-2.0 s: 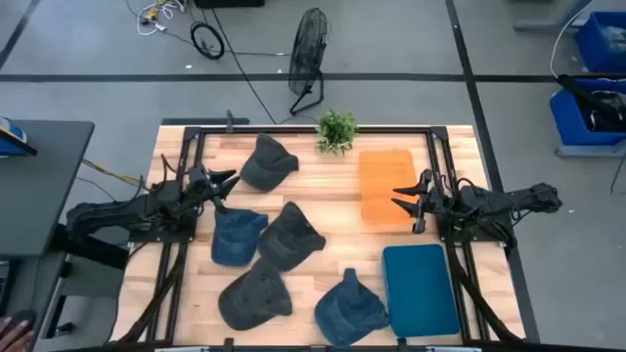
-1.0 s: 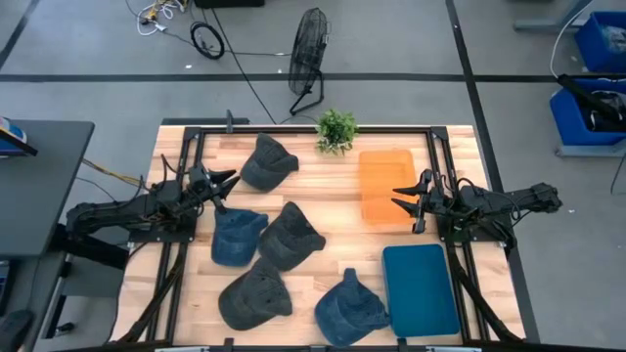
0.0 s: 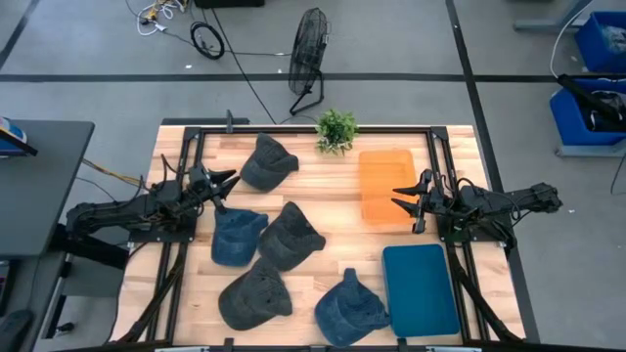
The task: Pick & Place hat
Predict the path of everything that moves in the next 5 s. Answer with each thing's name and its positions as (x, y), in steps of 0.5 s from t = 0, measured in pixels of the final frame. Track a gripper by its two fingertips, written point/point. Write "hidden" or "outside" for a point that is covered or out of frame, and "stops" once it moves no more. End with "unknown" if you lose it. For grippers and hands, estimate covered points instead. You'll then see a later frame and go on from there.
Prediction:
dark gray baseball cap: (290, 238) (290, 238) (290, 238) (290, 238) (290, 238) (290, 238) (290, 238) (290, 238) (290, 238) (290, 238) (309, 222)
robot's left gripper: (236, 172)/(240, 177) (236, 172)/(240, 178) (236, 172)/(240, 178) (234, 168)/(238, 174) (231, 164)/(235, 170) (225, 157)/(229, 163) (219, 153)/(222, 159) (240, 155)/(244, 162) (250, 169)/(254, 176) stops
robot's right gripper: (390, 199)/(392, 190) (390, 199)/(392, 190) (390, 199)/(392, 190) (390, 199)/(392, 190) (390, 201)/(391, 192) (408, 187)/(410, 177) (391, 186)/(393, 171) (324, 208)/(326, 195) (302, 235)/(303, 223) (302, 246)/(302, 235) (321, 224)/(321, 223)

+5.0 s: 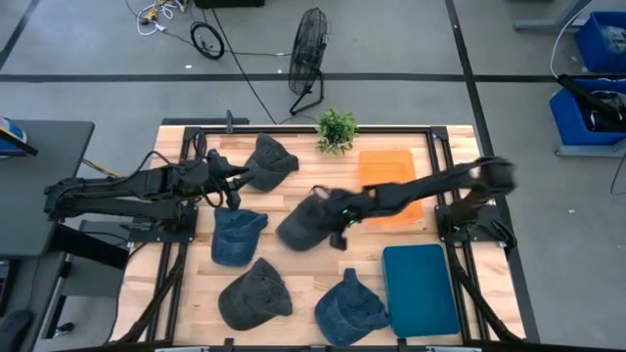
dark gray baseball cap: (309, 222) (382, 166) (387, 169) (391, 171) (395, 174) stops
robot's right gripper: (321, 224)/(321, 223) (391, 175)/(391, 174) (392, 170)/(393, 170) (389, 178)/(390, 178) (389, 181)/(390, 181) (384, 185)/(389, 183) (390, 180)/(396, 174) (396, 175)/(401, 167) (395, 171)/(401, 162) (397, 174)/(399, 171) (408, 173)/(408, 173)

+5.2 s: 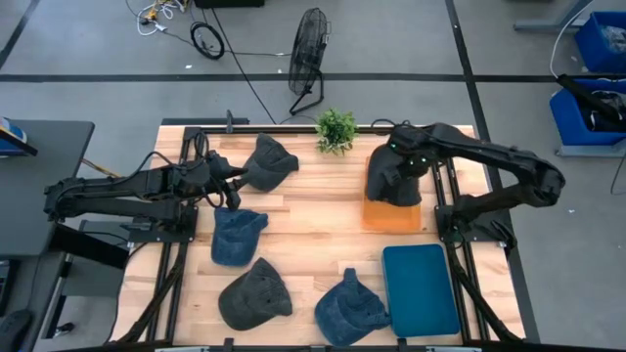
dark gray baseball cap: (393, 176) (387, 178) (397, 183) (399, 186) (390, 192) (385, 197) (385, 201) stops
robot's left gripper: (248, 171)/(252, 178) (247, 172)/(251, 179) (247, 173)/(251, 180) (247, 173)/(251, 180) (247, 173)/(251, 180) (247, 173)/(251, 180) (247, 173)/(251, 180) (247, 173)/(251, 180) (247, 173)/(251, 180) (251, 169)/(255, 176) (269, 156)/(273, 163)
robot's right gripper: (406, 175)/(406, 175) (402, 178)/(402, 178) (418, 183)/(418, 183) (404, 181)/(405, 181) (410, 192)/(410, 192) (398, 194)/(398, 194) (394, 196)/(396, 195) (383, 195)/(388, 190) (329, 185)/(330, 177) (323, 187)/(324, 177) (323, 187)/(325, 177)

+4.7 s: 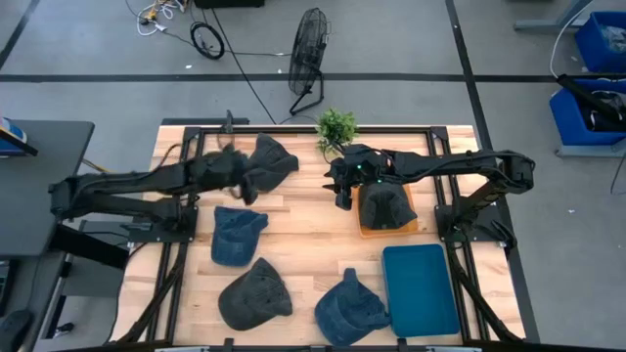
dark gray baseball cap: (268, 164) (268, 164) (269, 164) (283, 185) (294, 204) (299, 222) (299, 227) (304, 224) (334, 213) (363, 201) (386, 195)
robot's left gripper: (263, 165)/(266, 173) (271, 158)/(275, 164) (274, 165)/(275, 168) (285, 180)/(285, 180) (292, 212)/(292, 213) (299, 227)/(298, 227) (300, 226)/(299, 226) (300, 227)/(300, 228) (305, 209)/(302, 216) stops
robot's right gripper: (323, 186)/(325, 176) (324, 188)/(326, 178) (326, 189)/(328, 179) (326, 189)/(327, 179) (315, 202)/(313, 191) (311, 214)/(308, 203) (314, 218)/(311, 207) (310, 211)/(309, 209) (317, 199)/(317, 199) (355, 172)/(355, 172) (386, 183)/(386, 183)

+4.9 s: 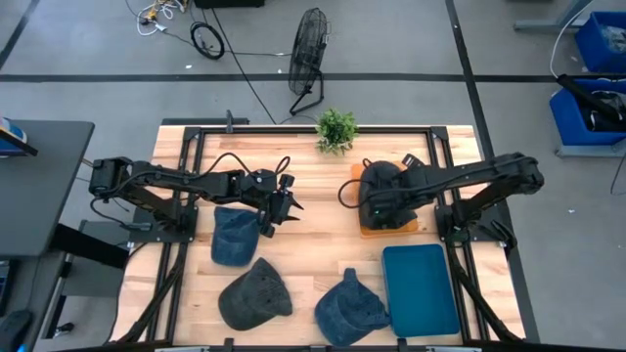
dark gray baseball cap: (386, 192) (384, 208) stops
robot's left gripper: (303, 209)/(299, 218) (302, 210)/(299, 219) (302, 210)/(299, 219) (299, 213)/(295, 222) (263, 257)/(256, 265) (260, 277)/(254, 285) (257, 280)/(254, 284) (261, 276)/(261, 276) (258, 255)/(254, 265) (258, 259)/(248, 267) (257, 262)/(247, 268)
robot's right gripper: (387, 180)/(387, 180) (383, 202)/(383, 202) (380, 206)/(383, 199) (348, 205)/(351, 196) (338, 205)/(341, 196) stops

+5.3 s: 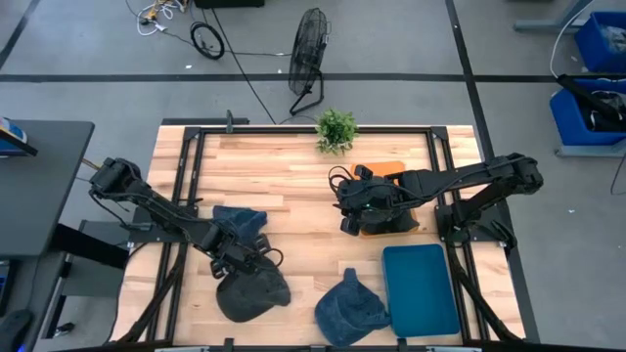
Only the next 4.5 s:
dark gray baseball cap: (253, 288) (253, 288) (253, 288) (256, 290) (259, 290) (279, 268) (289, 261) (291, 262) (291, 257) (317, 219)
robot's left gripper: (259, 261)/(248, 266) (254, 257)/(244, 261) (254, 267)/(244, 270) (250, 272)/(249, 272) (255, 270)/(255, 270) (281, 250)/(281, 250) (290, 243)/(290, 243) (294, 239)/(294, 239) (297, 236)/(293, 239) (297, 234)/(292, 241)
robot's right gripper: (333, 205)/(336, 195) (331, 204)/(334, 195) (331, 205)/(334, 195) (331, 204)/(334, 195) (331, 204)/(334, 195) (305, 240)/(303, 230) (296, 246)/(291, 232) (301, 245)/(297, 235) (301, 242)/(300, 240) (320, 206)/(320, 205)

